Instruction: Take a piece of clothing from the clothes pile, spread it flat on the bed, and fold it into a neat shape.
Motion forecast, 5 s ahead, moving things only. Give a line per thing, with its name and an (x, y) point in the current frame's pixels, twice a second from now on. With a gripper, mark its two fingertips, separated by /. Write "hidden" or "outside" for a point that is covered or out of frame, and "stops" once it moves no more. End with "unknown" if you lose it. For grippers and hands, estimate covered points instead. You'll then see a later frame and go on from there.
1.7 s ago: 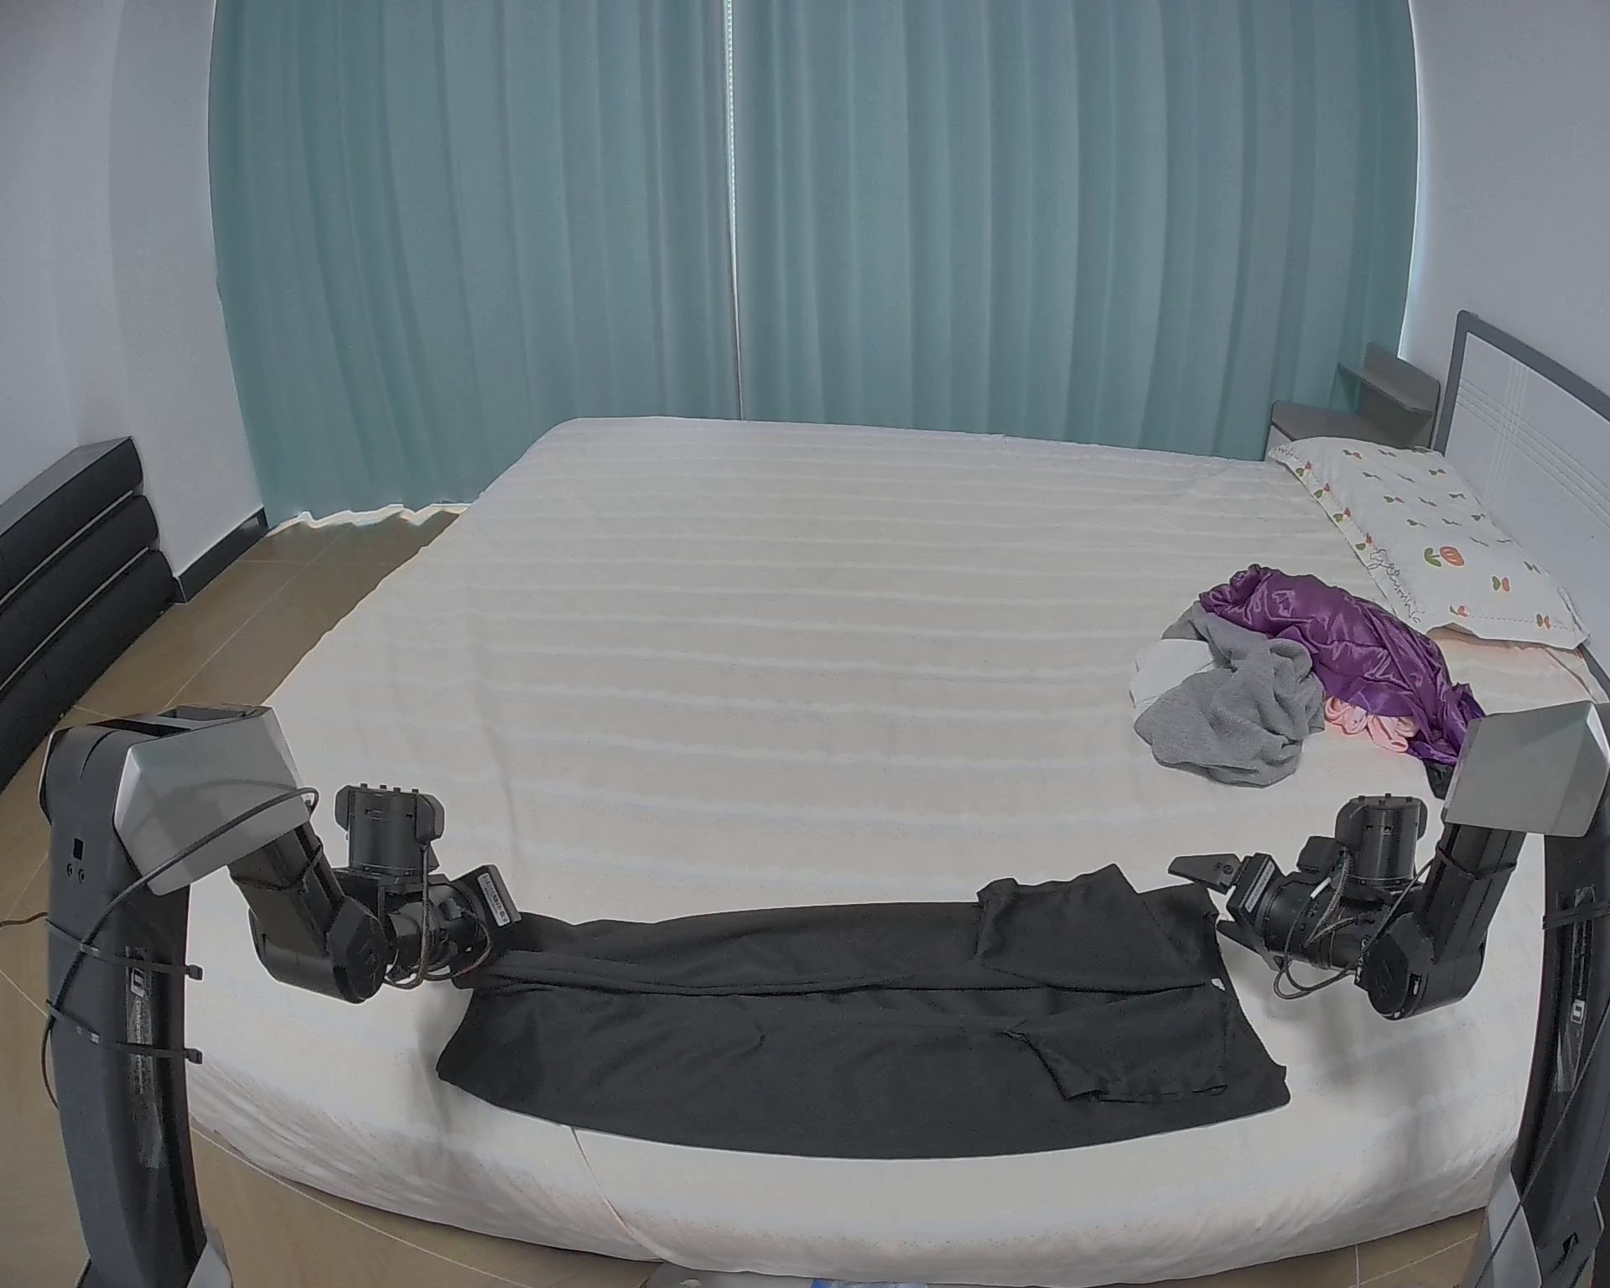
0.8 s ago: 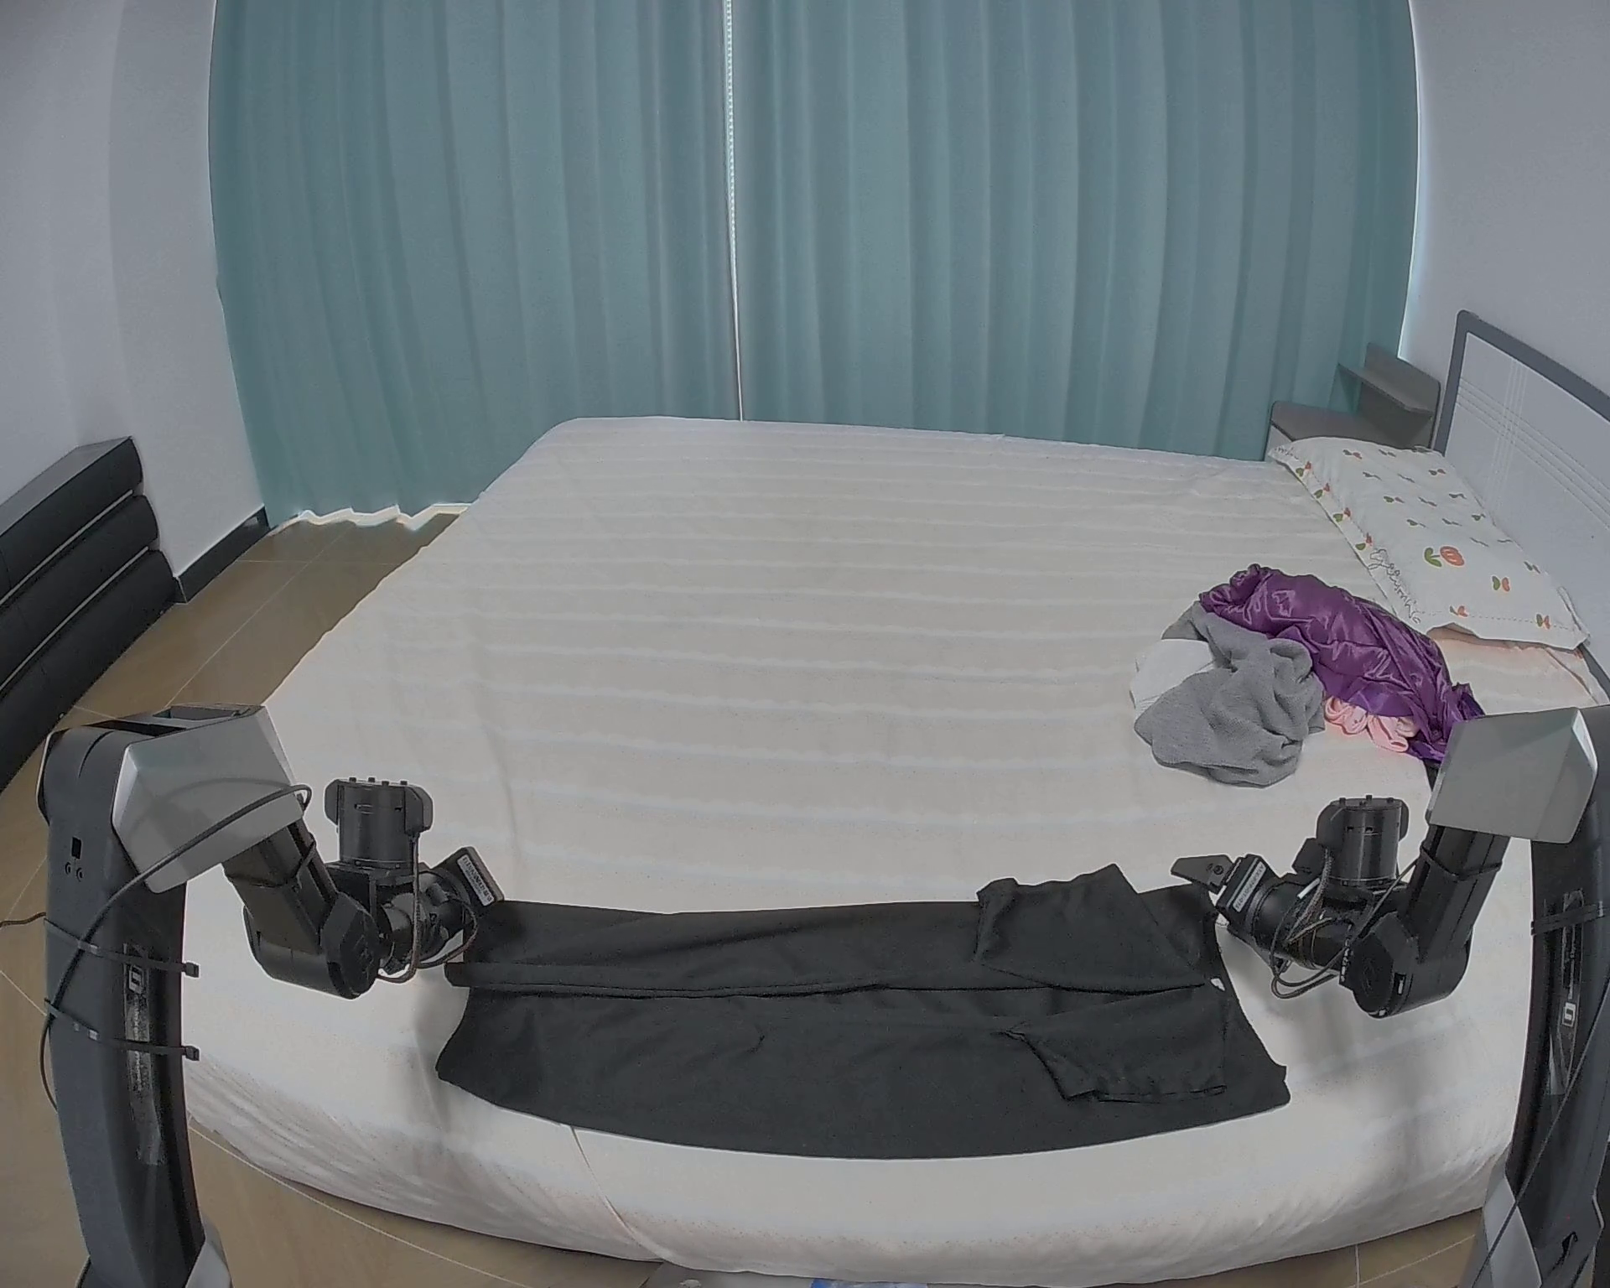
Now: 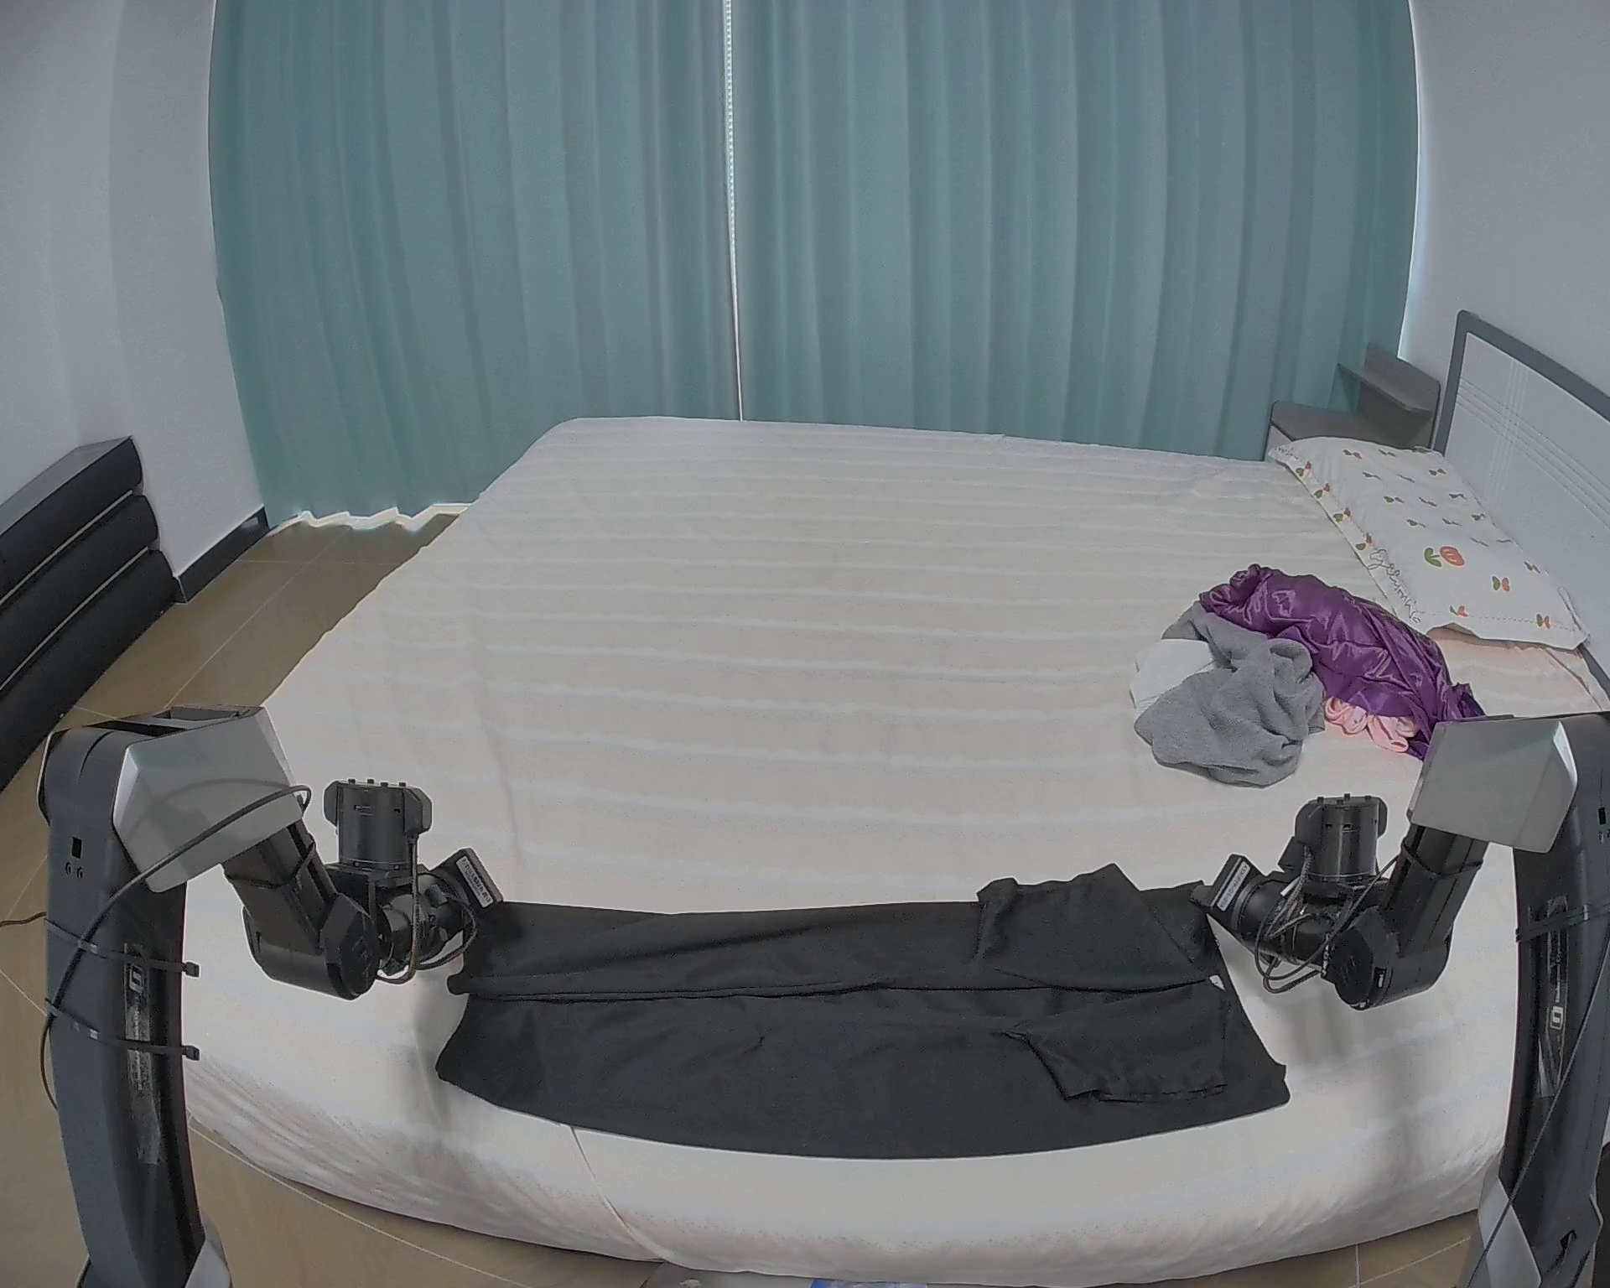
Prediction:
black garment: (870, 1021) (870, 1021) (870, 1021) (869, 1012) (865, 973) (863, 949) (863, 951) stops
robot's left gripper: (472, 892)/(476, 889) (468, 895)/(479, 887) (421, 911)/(493, 851) (382, 979)/(447, 905) (419, 1042)/(493, 973) (446, 999)/(525, 939) (460, 1006)/(465, 1003) (441, 1013)/(445, 1010) (442, 1010)/(447, 1006) (442, 1004)/(447, 1001) (431, 993)/(435, 990)
robot's right gripper: (1200, 896)/(1205, 899) (1205, 890)/(1211, 895) (1197, 850)/(1245, 917) (1214, 899)/(1257, 979) (1196, 952)/(1238, 1030) (1189, 969)/(1232, 1045) (1184, 983)/(1234, 1056) (1177, 989)/(1233, 1057) (1168, 975)/(1212, 1025) (1200, 996)/(1204, 1000) (1217, 1017)/(1221, 1021)

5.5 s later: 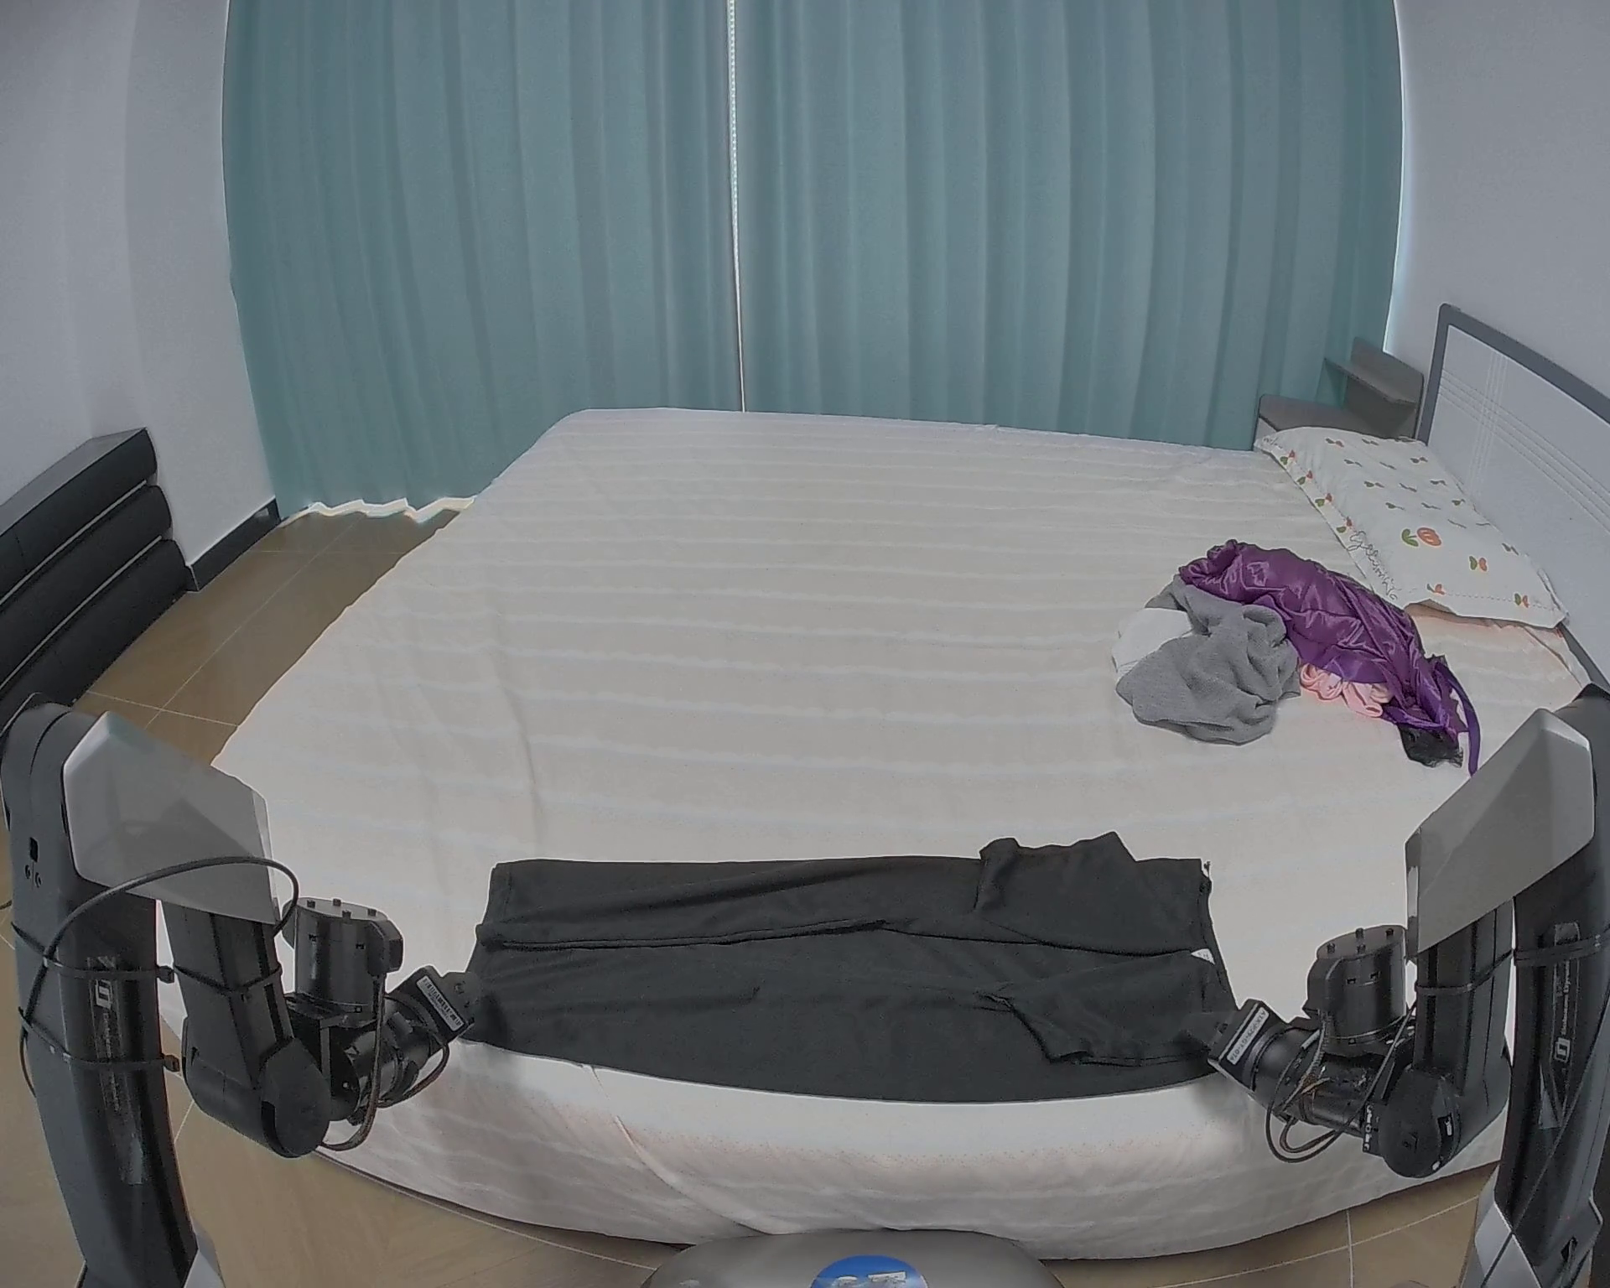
black garment: (868, 976) (868, 976) (873, 977) (896, 990) (898, 1020) stops
robot's left gripper: (408, 1032)/(473, 981) (383, 998)/(451, 928) (391, 990)/(455, 916) (404, 989)/(471, 917) (466, 973)/(538, 904) (482, 998)/(559, 933) (506, 985)/(551, 950) (507, 926)/(512, 922) (505, 907)/(510, 903) stops
robot's right gripper: (1192, 1025)/(1237, 1063) (1245, 925)/(1298, 996) (1251, 914)/(1302, 986) (1244, 915)/(1296, 987) (1236, 922)/(1286, 994) (1232, 930)/(1283, 1001) (1227, 934)/(1279, 1005) (1184, 933)/(1241, 1000) (1150, 940)/(1212, 1004) (1187, 959)/(1191, 964) (1194, 943)/(1198, 948)

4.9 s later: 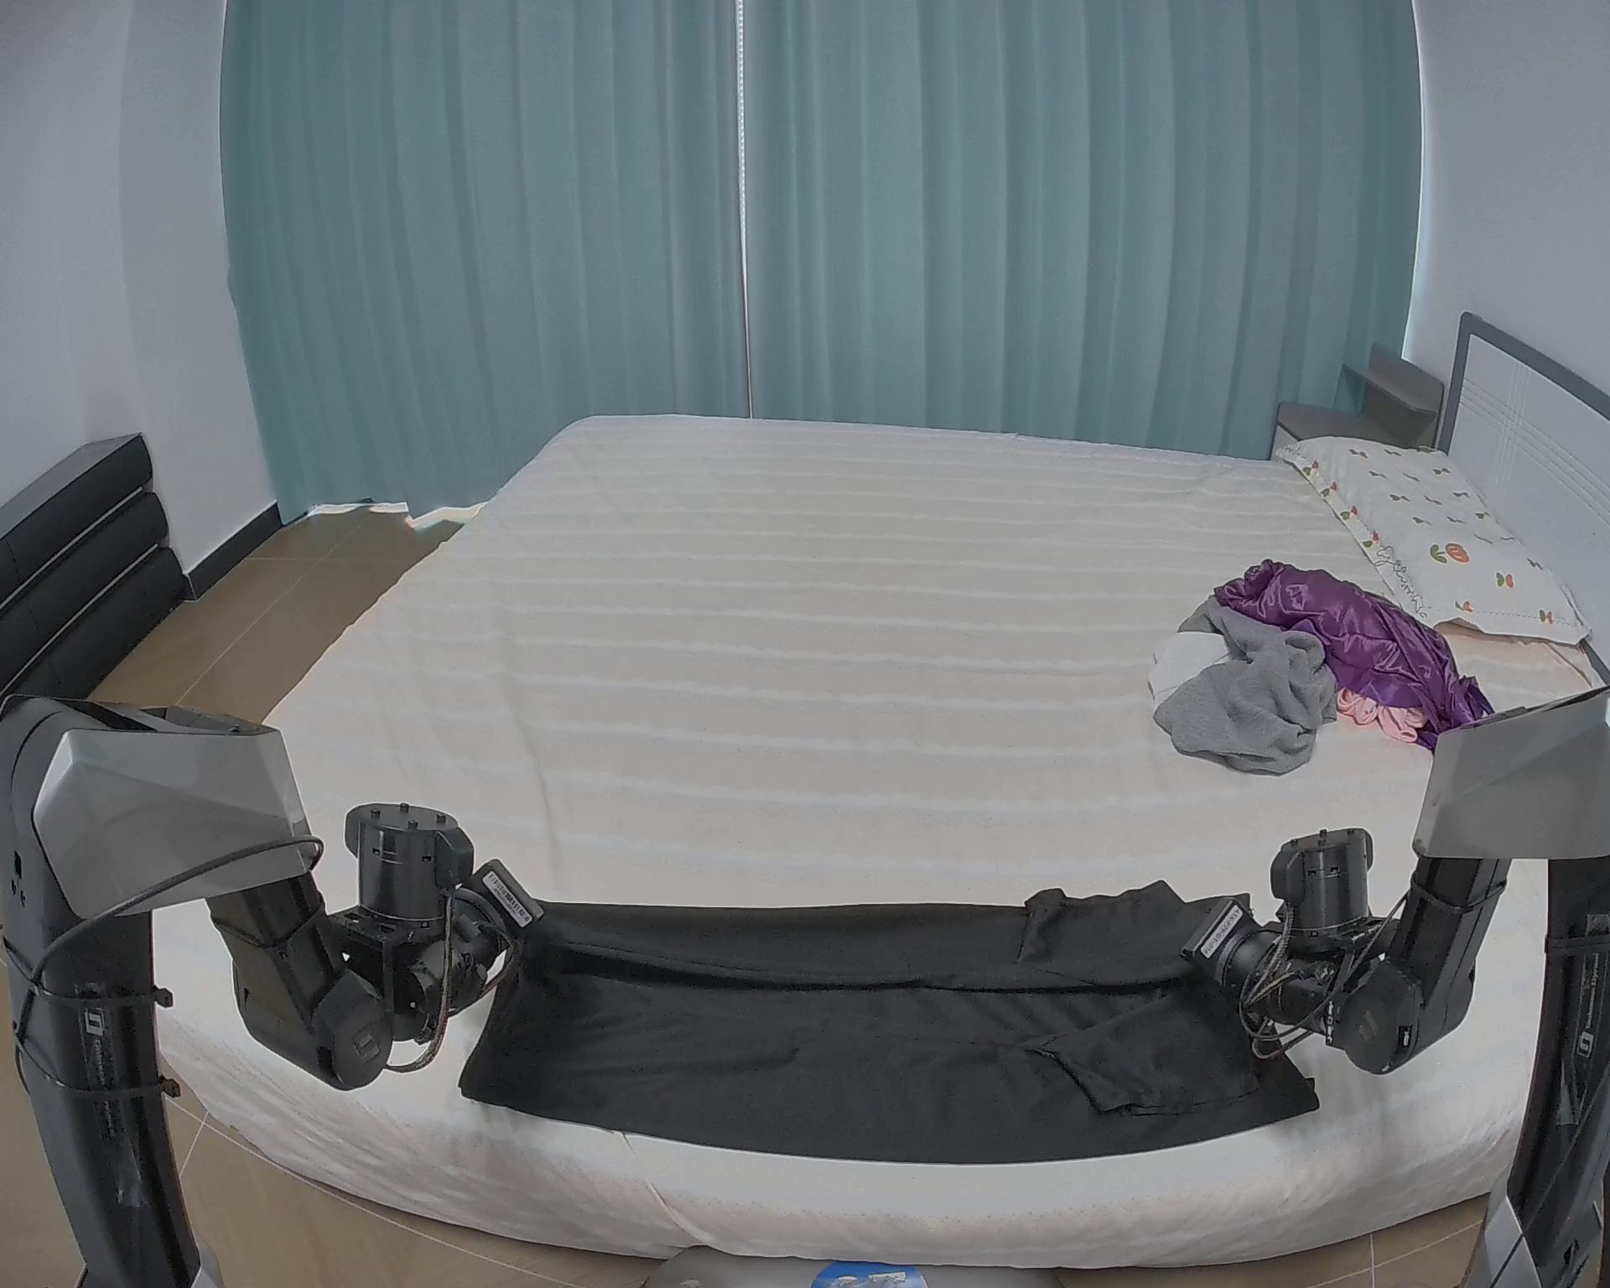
black garment: (898, 1024) (896, 1024) (896, 1025) (895, 1025) (891, 1012) (881, 979) (885, 994) (890, 1024) stops
robot's left gripper: (503, 900)/(508, 895) (498, 897)/(503, 893) (498, 904)/(503, 900) (498, 907)/(503, 903) (494, 867)/(499, 863) (487, 768)/(491, 764) (489, 822)/(493, 818) (476, 933)/(481, 930) (442, 976)/(516, 940) (450, 910)/(533, 858) (513, 888)/(518, 885)
robot's right gripper: (1191, 950)/(1195, 955) (1207, 938)/(1211, 942) (1176, 906)/(1236, 976) (1211, 952)/(1214, 956) (1219, 895)/(1223, 899) (1227, 798)/(1230, 803) (1227, 844)/(1230, 849) (1224, 949)/(1227, 953) (1200, 932)/(1255, 990) (1230, 902)/(1277, 976) (1232, 903)/(1275, 980)

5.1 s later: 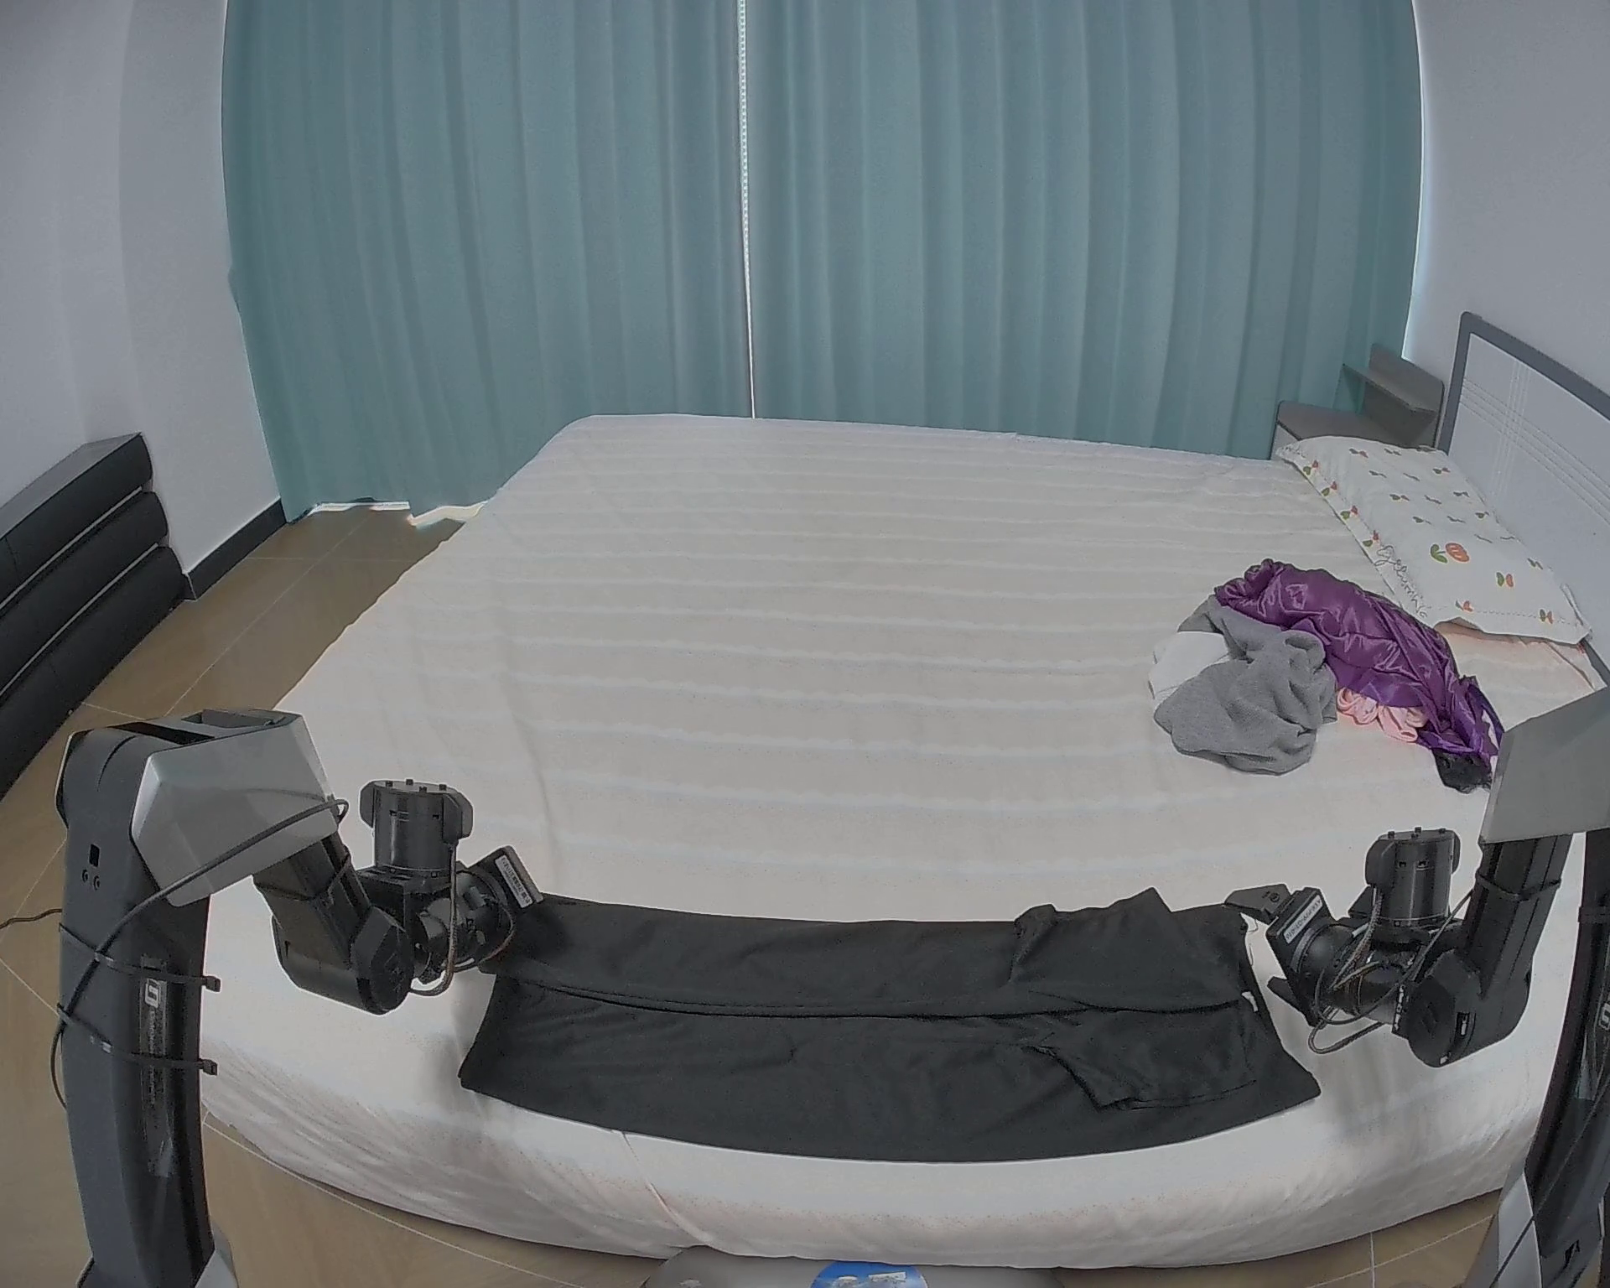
black garment: (890, 1029) (890, 1029) (890, 1029) (890, 1029) (890, 1029) (890, 1027) (888, 1012) (871, 994) (835, 994) (782, 1002) (724, 1011)
robot's left gripper: (508, 884)/(512, 881) (491, 893)/(522, 872) (485, 919)/(566, 879) (487, 952)/(577, 936) (508, 960)/(570, 952) (530, 957)/(538, 956) (533, 946)/(541, 944) (542, 914)/(550, 911) (543, 891)/(551, 887) (559, 879)/(568, 876) (638, 859)/(648, 856)

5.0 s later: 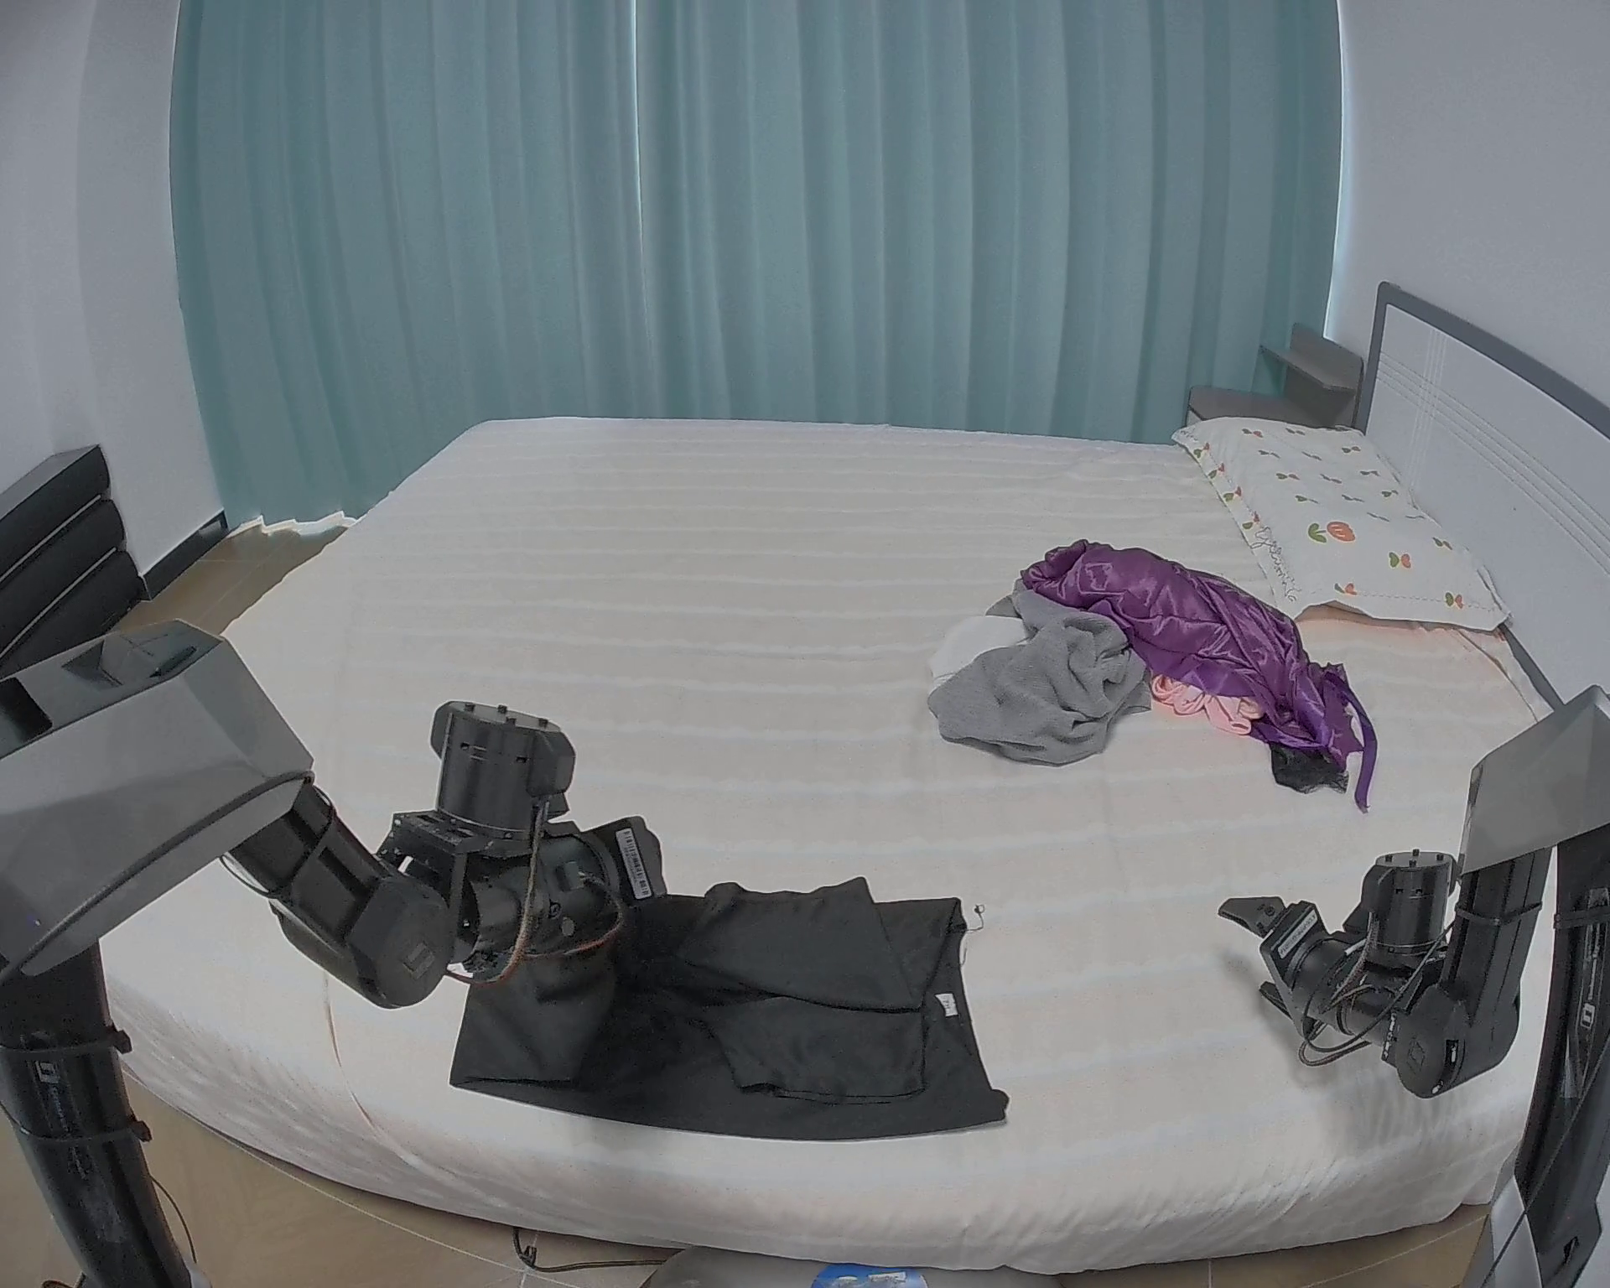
black garment: (724, 1011) (672, 1016) (660, 1018) (663, 1016) (667, 1008) (674, 989) (687, 976) (777, 976) (895, 975) (970, 976) (980, 982)
robot's left gripper: (638, 859)/(648, 856) (723, 855)/(734, 852) (761, 900)/(807, 888) (699, 932)/(815, 890) (607, 976)/(698, 901) (574, 982)/(653, 900) (560, 977)/(630, 890) stops
robot's right gripper: (1228, 910)/(1267, 987) (1228, 911)/(1267, 987) (1228, 912)/(1267, 988) (1228, 914)/(1267, 990) (1227, 915)/(1267, 991) (1227, 916)/(1267, 992) (1226, 917)/(1266, 992) (1226, 916)/(1265, 991) (1221, 902)/(1265, 975) (1098, 944)/(1177, 992) (991, 903)/(1093, 934)

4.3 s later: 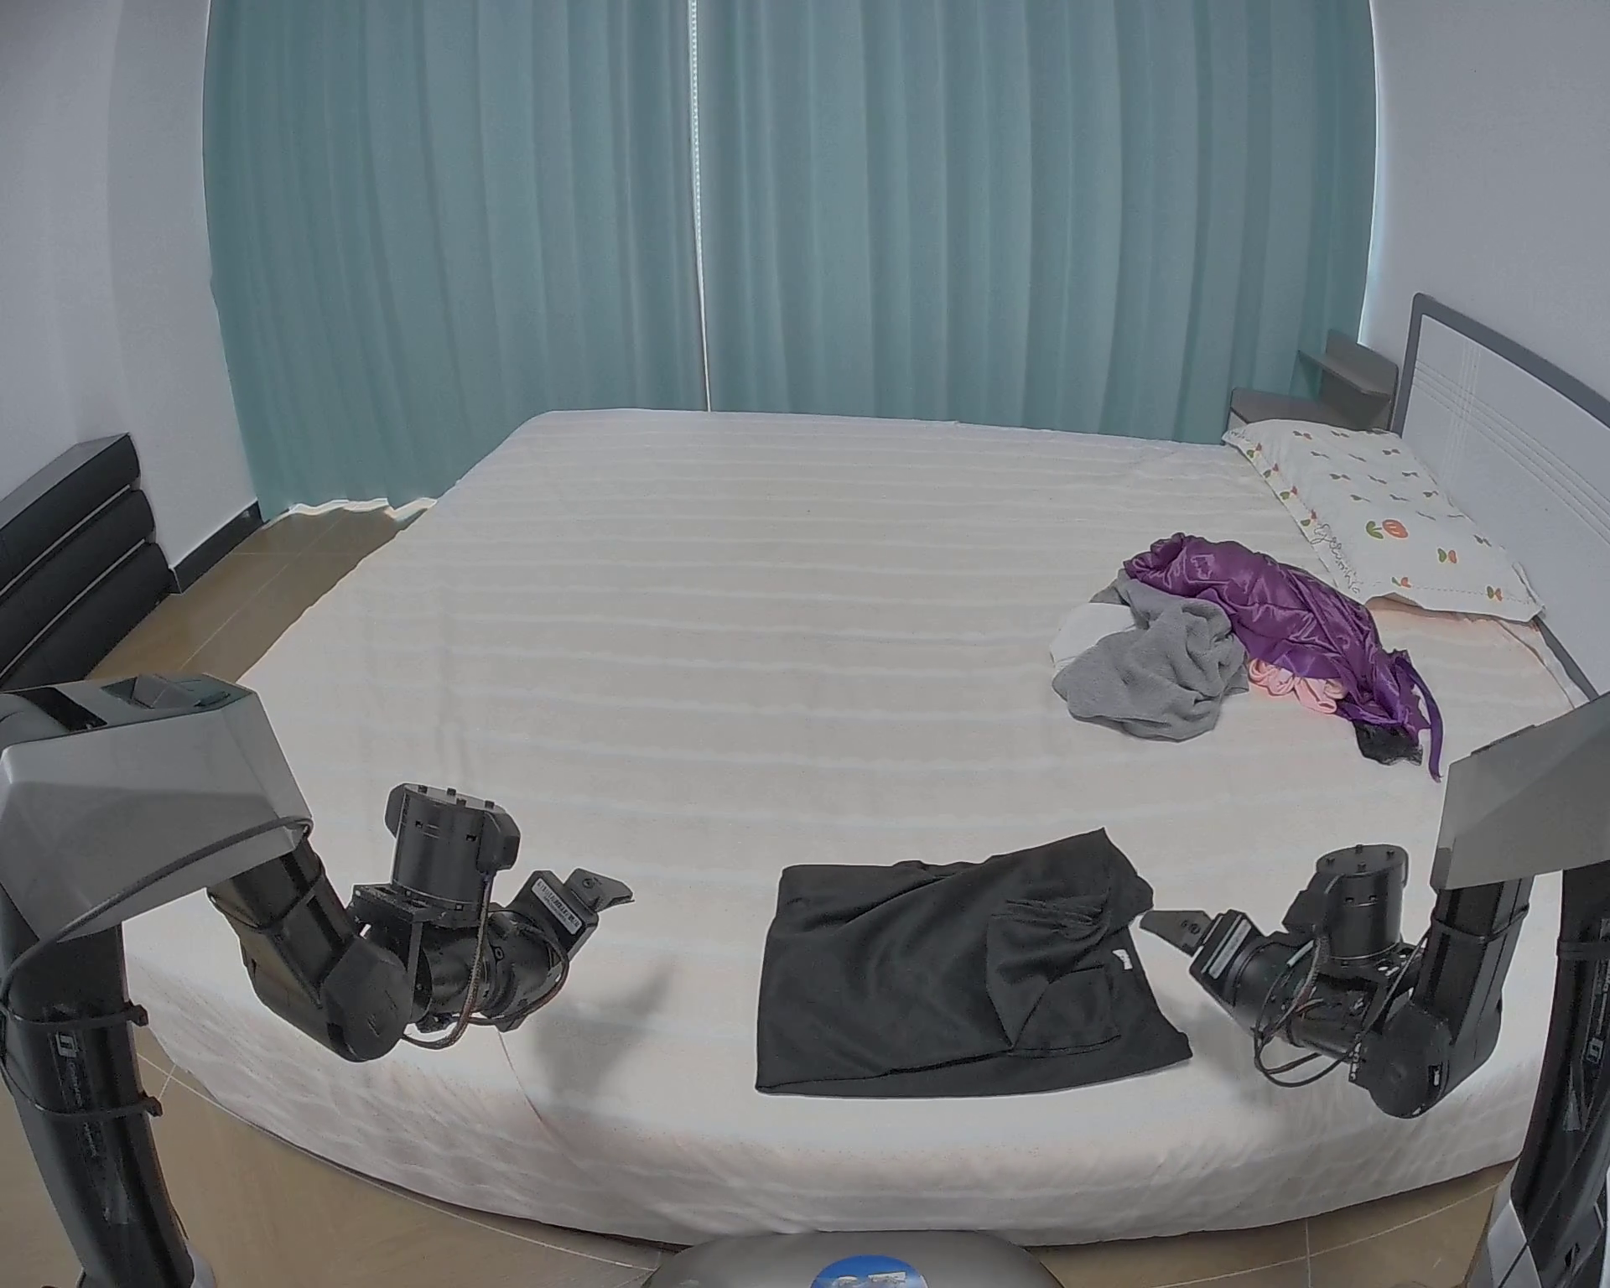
black garment: (966, 974) (976, 979) (985, 985) (991, 989) (991, 989) (991, 989) (991, 989) (993, 989) (999, 991) stops
robot's right gripper: (1153, 919)/(1213, 982) (1032, 923)/(1126, 960) (959, 896)/(1070, 901) (998, 924)/(1032, 920) (1107, 959)/(1113, 959) (1179, 985)/(1213, 983) (1136, 979)/(1218, 998) (1173, 1000)/(1180, 1002) (1200, 1013)/(1204, 1014) (1170, 995)/(1245, 1014) (1134, 882)/(1196, 928)

